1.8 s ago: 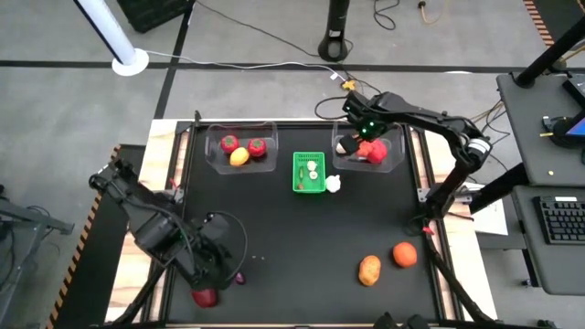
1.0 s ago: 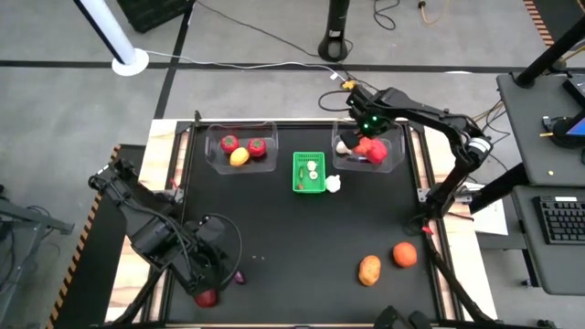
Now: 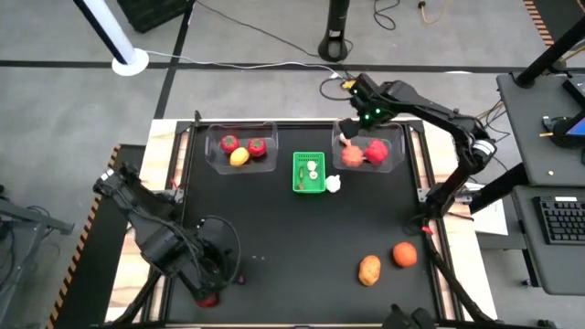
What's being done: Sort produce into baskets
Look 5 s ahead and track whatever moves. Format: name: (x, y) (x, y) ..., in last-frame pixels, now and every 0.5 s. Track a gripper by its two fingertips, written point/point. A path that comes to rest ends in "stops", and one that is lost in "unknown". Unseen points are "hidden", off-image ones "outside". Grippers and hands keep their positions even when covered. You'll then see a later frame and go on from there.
small purple eggplant: (239, 277) hidden hidden hidden (260, 223) (268, 206) (274, 191) (274, 186) (276, 186) stops
left gripper: (233, 258)/(214, 278) (250, 265)/(231, 284) (246, 268)/(231, 283) (242, 272)/(234, 279) (252, 241)/(249, 247) (268, 204)/(268, 211) (275, 189)/(275, 197) (276, 183)/(277, 192) (278, 183)/(279, 192) stops
right gripper: (372, 127)/(347, 143) (371, 121)/(347, 137) (369, 125)/(345, 143) (369, 125)/(345, 143) (358, 118)/(342, 135) (325, 134)/(323, 157) (295, 156)/(301, 185) (273, 170)/(281, 202) (273, 175)/(279, 197) (273, 179)/(277, 192) (274, 181)/(277, 190)

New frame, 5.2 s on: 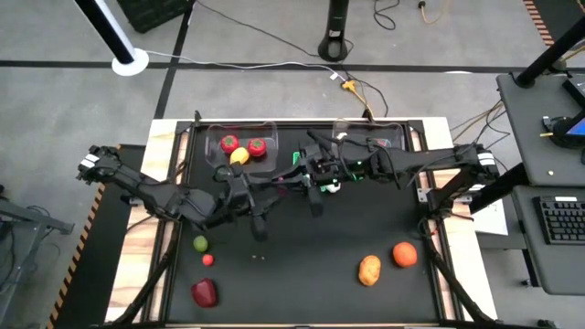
small purple eggplant: (282, 186) hidden hidden hidden (307, 184) stops
green lime: (200, 243) (200, 243) (200, 243) (200, 243) (200, 243) (200, 243) (200, 243) (200, 243) hidden hidden (248, 171)
left gripper: (275, 176)/(282, 196) (265, 215)/(258, 235) (242, 214)/(233, 233) (234, 214)/(225, 233) (220, 222)/(207, 240) (214, 227)/(200, 244) (210, 231)/(196, 247) (209, 232)/(195, 247) (211, 230)/(200, 243) (218, 219)/(209, 231) (243, 173)/(241, 187)
right gripper: (275, 182)/(278, 189) (292, 159)/(296, 166) (300, 170)/(303, 178) (304, 175)/(306, 182) (306, 178)/(307, 186) (306, 177)/(307, 187) (307, 175)/(308, 187) (308, 173)/(309, 186) (310, 169)/(312, 183) (313, 165)/(315, 179) (322, 158)/(324, 174)

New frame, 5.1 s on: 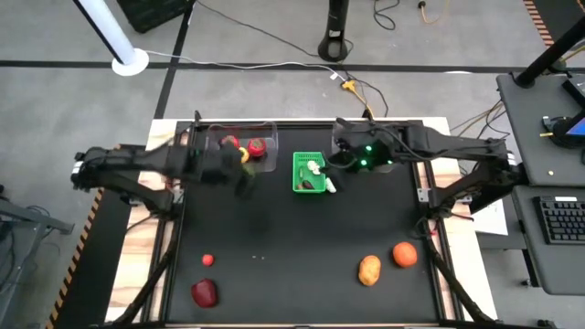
green lime: (248, 171) hidden hidden (223, 161) hidden hidden hidden hidden hidden hidden hidden
tan potato: (369, 271) (369, 271) (369, 271) (369, 271) (369, 271) (369, 271) (369, 271) (370, 269) (370, 266) (364, 263) (336, 238)
left gripper: (248, 164)/(247, 178) (232, 153)/(237, 165) (220, 148)/(232, 160) (225, 152)/(238, 169) (247, 156)/(248, 177) (259, 163)/(256, 185) (261, 164)/(258, 186) stops
right gripper: (324, 156)/(326, 173) (323, 169)/(327, 185) (324, 177)/(329, 192) (328, 191)/(336, 206) (336, 226)/(348, 241) (354, 255)/(374, 273) (357, 263)/(382, 279) (358, 265)/(381, 275) (360, 266)/(380, 270) (354, 265)/(374, 263) (329, 243)/(345, 234)

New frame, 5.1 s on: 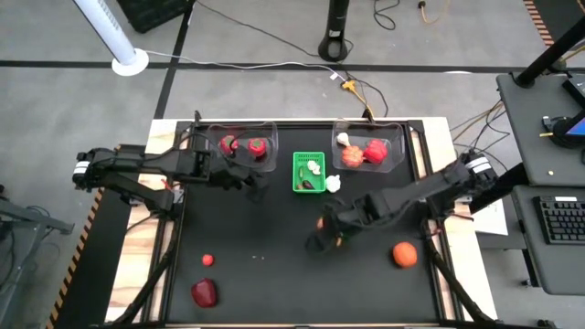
tan potato: (330, 232) (339, 183) (354, 134) (359, 132) (360, 139) (359, 141) (359, 141) (359, 141) (359, 141) (359, 141) hidden
left gripper: (261, 169)/(258, 191) (249, 195)/(241, 216) (238, 210)/(228, 230) (237, 210)/(227, 230) (235, 212)/(224, 232) (229, 224)/(217, 242) (222, 241)/(207, 258) (216, 251)/(201, 265) (214, 254)/(201, 265) (216, 242)/(209, 250) (227, 206)/(225, 214)
right gripper: (323, 238)/(338, 228) (336, 183)/(341, 183) (358, 127)/(349, 142) (364, 125)/(353, 141) (368, 129)/(350, 147) (369, 127)/(349, 144) (369, 128)/(348, 145) (368, 129)/(347, 145) (368, 129)/(347, 145) (365, 132)/(347, 149) (358, 138)/(348, 158)

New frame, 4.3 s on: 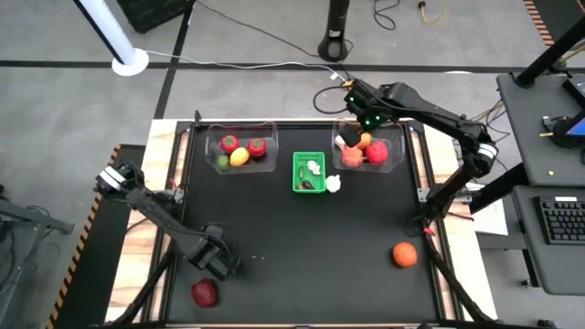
left gripper: (212, 256)/(203, 264) (222, 221)/(219, 228) (233, 185)/(235, 193) (243, 150)/(250, 157) (242, 151)/(252, 160) (241, 153)/(254, 164) (244, 154)/(254, 169) (251, 156)/(251, 176) stops
right gripper: (368, 129)/(347, 145) (361, 136)/(348, 154) (353, 142)/(348, 163) (346, 149)/(348, 172) (347, 155)/(351, 177) (349, 160)/(353, 182) (358, 186)/(368, 206) (376, 234)/(398, 247) (383, 250)/(407, 245) (386, 258)/(410, 247) (387, 262)/(409, 249)

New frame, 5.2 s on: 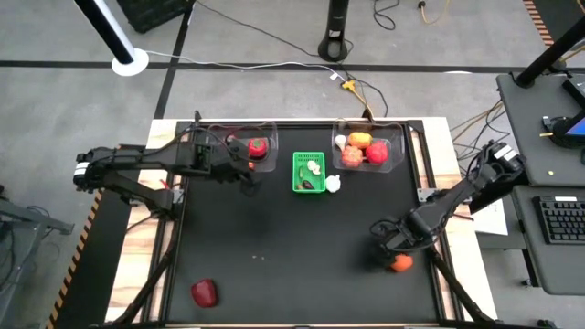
orange: (400, 259) (350, 215) (300, 171) (261, 137) (263, 147) (266, 153) stops
left gripper: (252, 159)/(251, 180) (238, 196)/(230, 215) (224, 233)/(208, 251) (212, 263)/(190, 279) (213, 264)/(191, 281) (214, 268)/(191, 285) (218, 282)/(192, 297) (217, 286)/(191, 301) stops
right gripper: (388, 263)/(409, 250) (343, 214)/(355, 214) (298, 165)/(302, 177) (263, 128)/(259, 149) (265, 136)/(261, 157) (268, 139)/(262, 163) (268, 139)/(263, 167) stops

